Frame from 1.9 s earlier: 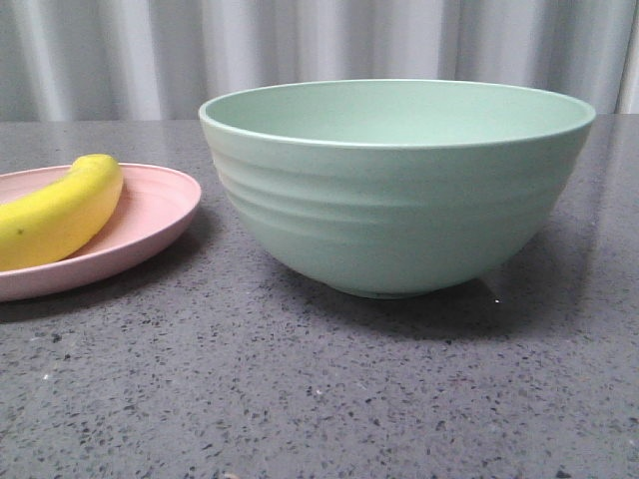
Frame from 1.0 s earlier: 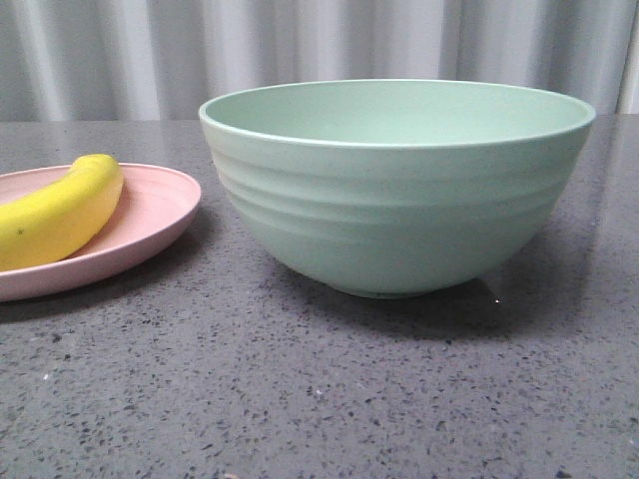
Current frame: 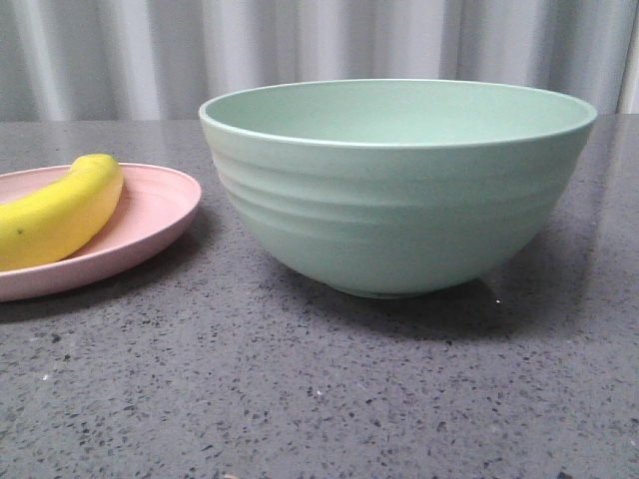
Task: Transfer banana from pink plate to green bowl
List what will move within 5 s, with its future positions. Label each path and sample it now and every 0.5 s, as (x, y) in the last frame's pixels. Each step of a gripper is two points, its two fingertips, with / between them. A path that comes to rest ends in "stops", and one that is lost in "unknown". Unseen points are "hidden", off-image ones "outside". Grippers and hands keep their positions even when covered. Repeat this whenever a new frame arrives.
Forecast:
yellow banana: (52, 218) (52, 218) (52, 218) (52, 218) (52, 218) (52, 218) (52, 218) (52, 218) (52, 218) (52, 218) (30, 213)
left gripper: outside outside outside outside outside outside outside outside (18, 232)/(2, 205) (30, 263)/(8, 227) (26, 254)/(12, 217)

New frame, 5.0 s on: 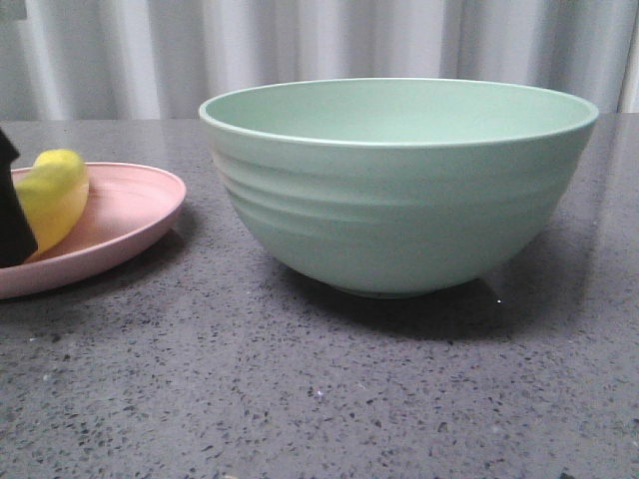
yellow banana: (30, 214) (66, 89) (147, 33) (215, 12) (215, 11) (215, 10) (240, 88) (250, 108) (341, 74) (396, 90) (389, 117)
left gripper: (26, 254)/(12, 218) (105, 111)/(67, 92) (223, 38)/(167, 24) (327, 2)/(254, 0) (323, 1)/(253, 0) (320, 0)/(252, 0) (328, 101)/(248, 83) (334, 30)/(245, 62) outside outside outside
right gripper: outside outside outside outside outside (352, 2)/(329, 0) (382, 54)/(335, 20) (391, 30)/(339, 8) outside (437, 6)/(344, 12) (437, 10)/(341, 10)

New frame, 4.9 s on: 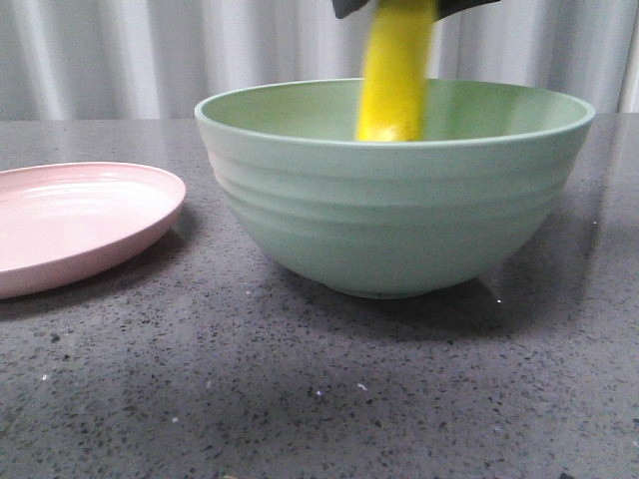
yellow banana: (391, 115) (378, 125) (365, 135) (354, 143) stops

